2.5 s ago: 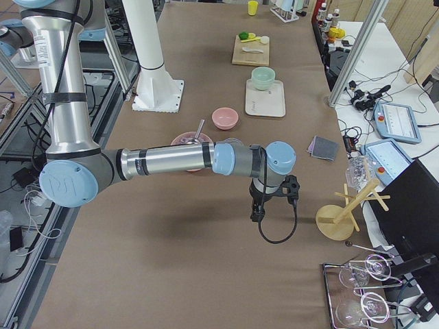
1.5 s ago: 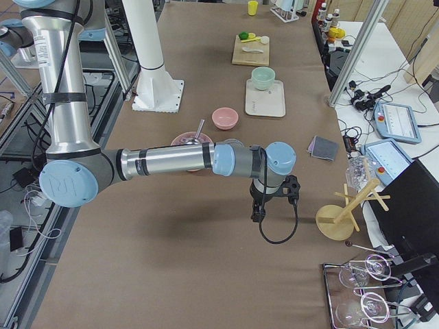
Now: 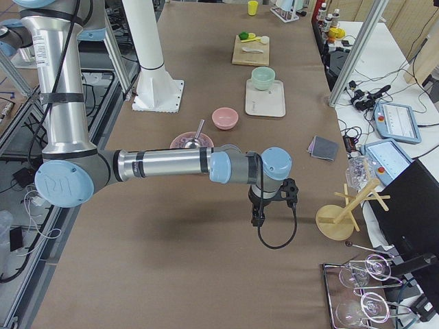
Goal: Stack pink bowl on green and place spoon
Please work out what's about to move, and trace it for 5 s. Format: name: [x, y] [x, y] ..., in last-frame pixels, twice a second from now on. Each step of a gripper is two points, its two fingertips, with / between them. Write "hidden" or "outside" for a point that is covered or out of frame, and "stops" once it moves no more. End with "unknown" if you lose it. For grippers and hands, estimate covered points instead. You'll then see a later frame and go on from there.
robot's left gripper: outside/[252, 0] outside/[252, 0] outside/[252, 0] outside/[253, 0] outside/[258, 1] [266, 2]/[261, 7] [267, 6]/[262, 11] [267, 12]/[261, 17] stops
robot's right gripper: [253, 198]/[254, 221] [253, 198]/[255, 221] [253, 197]/[255, 221] [255, 196]/[256, 219] [265, 176]/[267, 199] [271, 154]/[273, 175] [264, 127]/[267, 145] [253, 115]/[258, 131] [241, 115]/[246, 130] [235, 115]/[240, 129] [233, 119]/[236, 127]

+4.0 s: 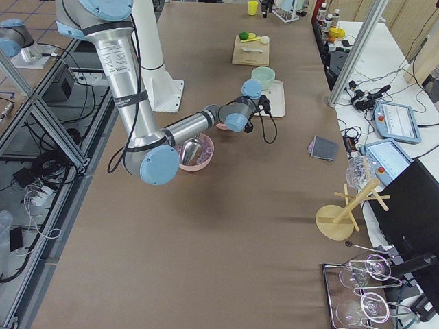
small pink bowl: [225, 118] [225, 118] [225, 118] hidden hidden hidden hidden [242, 98] [242, 96] [245, 93] [249, 87]
robot's left gripper: [267, 14]/[262, 19] [267, 14]/[262, 19] [268, 15]/[263, 20] [268, 15]/[263, 20] [268, 16]/[263, 21] [263, 33]/[261, 38] [258, 41]/[258, 47] [256, 45]/[255, 51] [255, 48]/[254, 52] [253, 50]/[252, 54] [253, 51]/[253, 52]
robot's right gripper: [241, 115]/[246, 130] [235, 115]/[240, 129] [233, 119]/[236, 127] [233, 124]/[234, 125] [235, 118]/[236, 119] [239, 109]/[239, 110] [245, 100]/[245, 101] [247, 98]/[247, 99] [248, 96]/[248, 97] stops

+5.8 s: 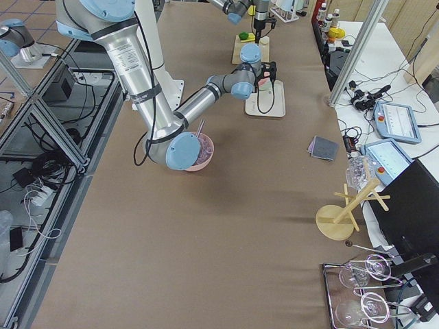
small pink bowl: [257, 79] [260, 74] [264, 69] [267, 67] [267, 66] [266, 67] [265, 69] [264, 71] stops
robot's left gripper: [254, 47]/[254, 48] [254, 47]/[254, 48] [254, 47]/[254, 48] [254, 47]/[254, 48] [254, 47]/[254, 48] [254, 47]/[254, 49] [254, 47]/[254, 49] [254, 47]/[254, 49] [254, 47]/[254, 48] [258, 46]/[257, 47] [265, 44]/[266, 45]
robot's right gripper: [255, 87]/[255, 87] [260, 78]/[260, 79] [261, 77]/[261, 78] [263, 75]/[263, 76] [264, 75]/[263, 76] [263, 76]/[262, 76] [262, 76]/[262, 77] [263, 77]/[262, 77] [263, 76]/[262, 79] [264, 69]/[261, 83] [267, 68]/[265, 84]

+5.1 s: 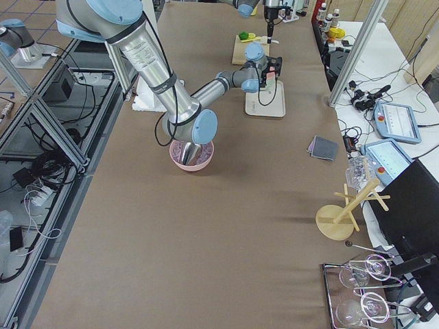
white spoon: [269, 42] [270, 52] [272, 62] hidden hidden hidden [270, 74] stops
robot's left gripper: [266, 44]/[266, 45] [269, 53]/[269, 53] [270, 65]/[270, 66] [271, 64]/[269, 66] [271, 58]/[268, 62] [277, 32]/[274, 38] [270, 12]/[268, 19] [261, 4]/[259, 10] [257, 1]/[255, 7] stops
robot's right gripper: [267, 69]/[265, 84] [268, 77]/[266, 93] [270, 84]/[268, 100] [270, 84]/[268, 100] [274, 85]/[272, 102] [275, 104]/[275, 119] [265, 144]/[268, 160] [253, 172]/[253, 192] [241, 185]/[241, 206] [240, 190]/[241, 212] [238, 201]/[239, 223]

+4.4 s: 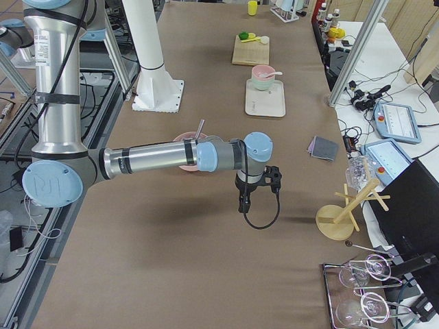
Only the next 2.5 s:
robot's right gripper: [241, 188]/[242, 210] [238, 199]/[239, 222] [239, 203]/[239, 225] stops

